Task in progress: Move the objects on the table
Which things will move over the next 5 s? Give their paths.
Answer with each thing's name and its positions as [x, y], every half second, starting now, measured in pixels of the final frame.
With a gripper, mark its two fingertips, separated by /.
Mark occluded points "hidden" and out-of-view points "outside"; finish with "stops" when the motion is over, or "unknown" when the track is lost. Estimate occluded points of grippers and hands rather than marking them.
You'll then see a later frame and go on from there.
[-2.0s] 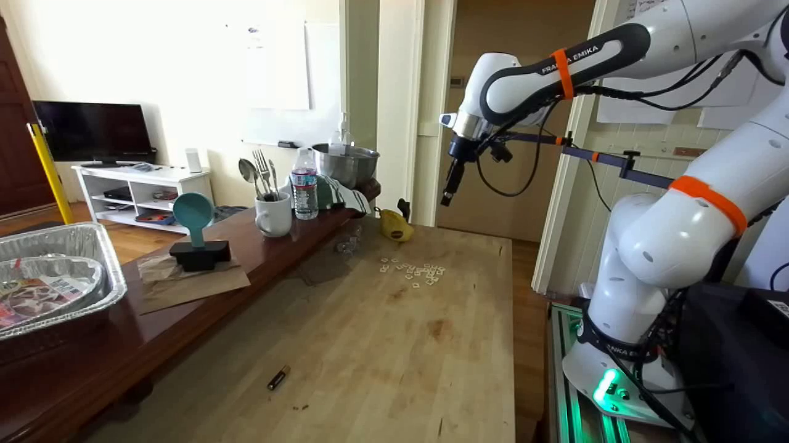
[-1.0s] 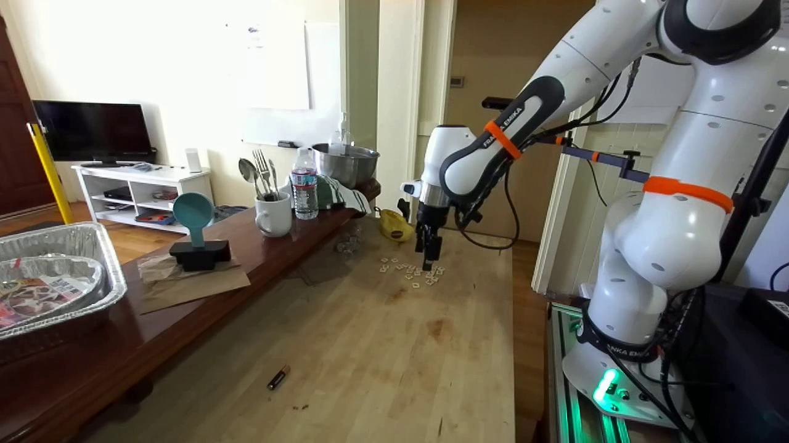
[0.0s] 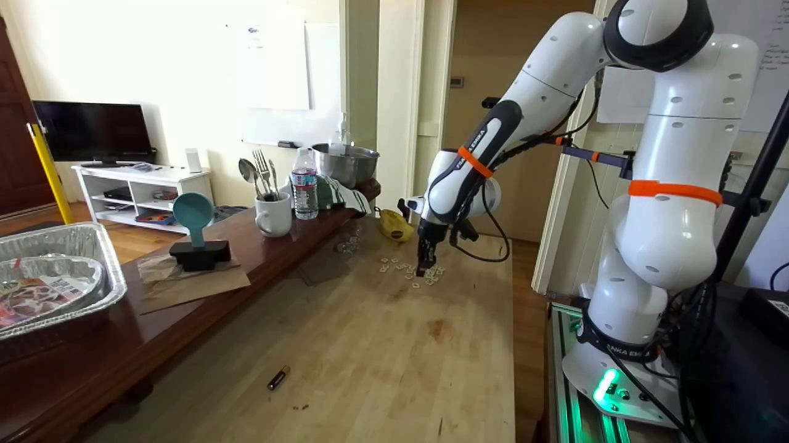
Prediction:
gripper: [419, 275]/[420, 276] [417, 282]/[417, 282] [410, 285]/[410, 285] [404, 289]/[404, 289] [404, 283]/[404, 283] [407, 276]/[407, 276] [405, 270]/[405, 271] [407, 274]/[407, 274] [406, 275]/[406, 276] stops

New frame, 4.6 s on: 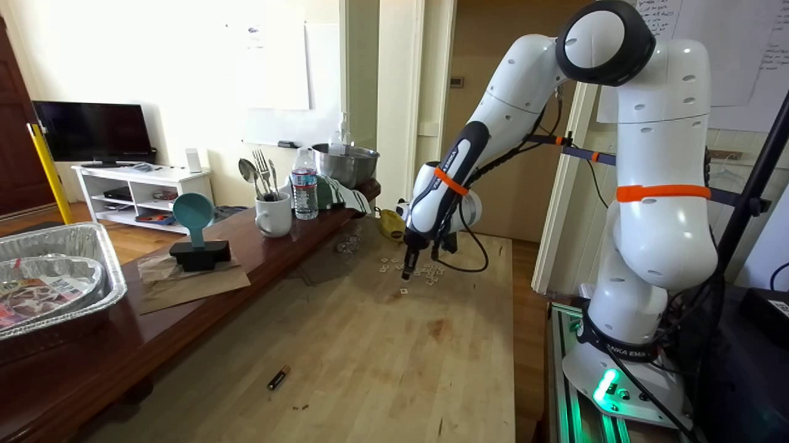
gripper: [405, 278]/[405, 278] [402, 281]/[402, 281] [403, 285]/[403, 285] [404, 285]/[404, 286] [402, 282]/[402, 282] [407, 271]/[407, 271] [419, 264]/[419, 264] [418, 268]/[418, 268] [417, 271]/[417, 272] [411, 275]/[411, 275] [404, 279]/[404, 280]

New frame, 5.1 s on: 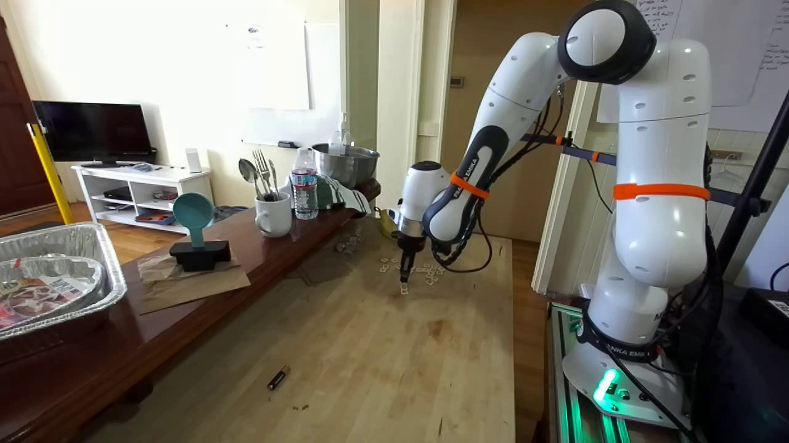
gripper: [404, 280]/[403, 280] [402, 282]/[402, 282] [402, 281]/[402, 281] [406, 271]/[406, 271] [417, 265]/[417, 265] [421, 265]/[421, 265] [419, 264]/[419, 265] [417, 267]/[417, 267] [415, 268]/[415, 268] [411, 270]/[411, 270] [407, 272]/[407, 272]

